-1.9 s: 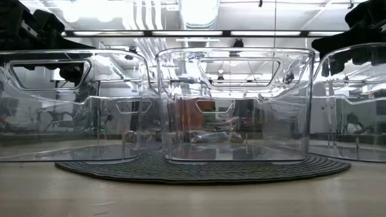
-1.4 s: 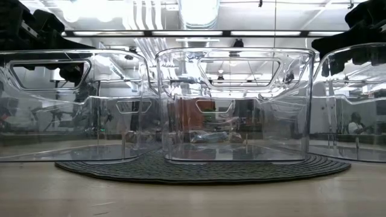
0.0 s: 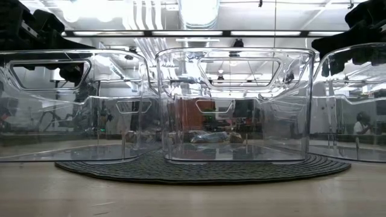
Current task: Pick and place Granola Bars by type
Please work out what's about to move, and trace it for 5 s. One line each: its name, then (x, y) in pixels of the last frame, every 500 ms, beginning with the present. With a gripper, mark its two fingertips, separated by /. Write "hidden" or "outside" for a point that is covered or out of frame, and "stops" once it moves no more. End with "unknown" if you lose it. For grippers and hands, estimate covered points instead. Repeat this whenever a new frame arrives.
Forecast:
robot's left gripper: (96, 56)/(96, 56) (96, 56)/(96, 56) (99, 58)/(99, 58) (100, 58)/(100, 58) (101, 34)/(101, 34) outside outside outside outside outside outside
robot's right gripper: (312, 46)/(312, 46) (312, 46)/(312, 46) (312, 46)/(312, 46) (311, 46)/(311, 46) (313, 14)/(313, 14) outside outside outside outside outside outside

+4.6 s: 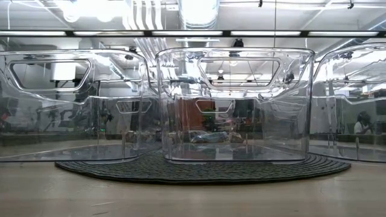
robot's right gripper: outside outside outside outside outside (231, 4)/(231, 4) (231, 28)/(231, 28) (227, 46)/(227, 46) (225, 50)/(234, 52) (232, 73)/(248, 75) (231, 107)/(250, 109)

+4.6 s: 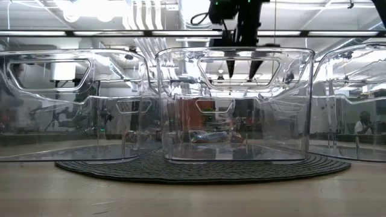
blue-wrapped granola bar: (232, 137) (232, 137) (232, 137) (232, 137) (232, 137) (233, 131) (235, 123) (233, 63) (197, 27) (140, 16) (131, 84)
robot's right gripper: (231, 80)/(249, 82) (230, 112)/(249, 114) (231, 127)/(250, 131) (225, 142)/(243, 145) (226, 143)/(239, 144) (232, 139)/(237, 139) (235, 113)/(238, 113) (231, 56)/(234, 58) (204, 23)/(207, 26) (134, 18)/(137, 23) (133, 57)/(141, 65)

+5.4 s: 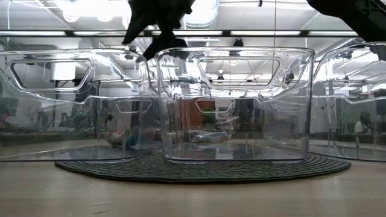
robot's left gripper: outside outside outside outside outside outside outside (139, 15)/(139, 13) (145, 44)/(145, 43) (141, 64)/(142, 63) (140, 74)/(142, 72)
robot's right gripper: (128, 44)/(141, 59) outside outside outside outside outside outside outside outside outside outside

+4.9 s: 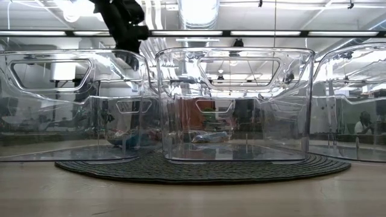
red and tan wrapped granola bar: (142, 137) (142, 137) (142, 137) (142, 137) (142, 137) (142, 137) (143, 133) (148, 112) (149, 75) (149, 38) (137, 33)
robot's left gripper: (140, 71)/(142, 68) (138, 86)/(137, 84) (141, 103)/(138, 102) (147, 121)/(145, 120) (143, 134)/(139, 134) (142, 140)/(137, 141) (142, 135)/(140, 135) (145, 104)/(144, 104) (157, 70)/(157, 68) (148, 38)/(147, 35) (132, 39)/(130, 35)

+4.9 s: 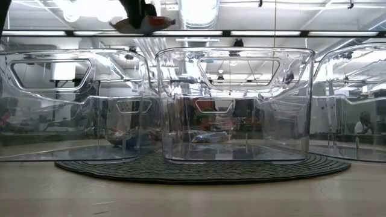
red and tan wrapped granola bar: (142, 25) (122, 59) (109, 98) (96, 136) stops
robot's left gripper: (138, 33)/(136, 29) (106, 74)/(102, 71) (119, 76)/(114, 72) (122, 79)/(115, 72) (135, 67)/(132, 65) (148, 58)/(148, 58) (154, 68)/(153, 66) (152, 77)/(150, 75) (149, 65)/(149, 64) (151, 49)/(151, 49) (165, 3)/(165, 3)

